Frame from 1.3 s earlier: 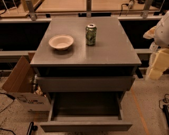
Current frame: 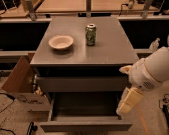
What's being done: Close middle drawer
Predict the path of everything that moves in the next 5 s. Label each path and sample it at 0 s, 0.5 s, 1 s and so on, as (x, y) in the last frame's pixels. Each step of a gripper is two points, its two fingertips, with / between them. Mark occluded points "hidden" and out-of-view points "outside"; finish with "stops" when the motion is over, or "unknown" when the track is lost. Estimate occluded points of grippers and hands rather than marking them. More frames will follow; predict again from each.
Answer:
robot gripper: (120, 70)/(118, 113) (119, 74)/(117, 116) (118, 89)/(114, 125) (114, 96)/(111, 129) (111, 102)/(108, 132) (106, 110)/(105, 134) (101, 121)/(100, 129) (100, 125)/(99, 128) (98, 130)/(97, 132) (96, 133)/(96, 134) (95, 133)/(95, 134)

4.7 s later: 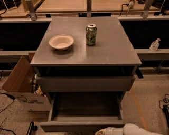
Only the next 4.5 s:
gray drawer: (86, 112) (86, 110) (86, 104) (86, 99) (86, 98) (86, 97) (86, 95) (86, 94) stops
robot gripper: (95, 134)/(95, 134) (95, 131)/(95, 133) (95, 125)/(95, 127) (96, 117)/(95, 119) (96, 112)/(96, 113) (96, 109)/(96, 111) (96, 107)/(96, 108) (96, 104)/(96, 106) (96, 104)/(96, 105) (95, 106)/(95, 107)

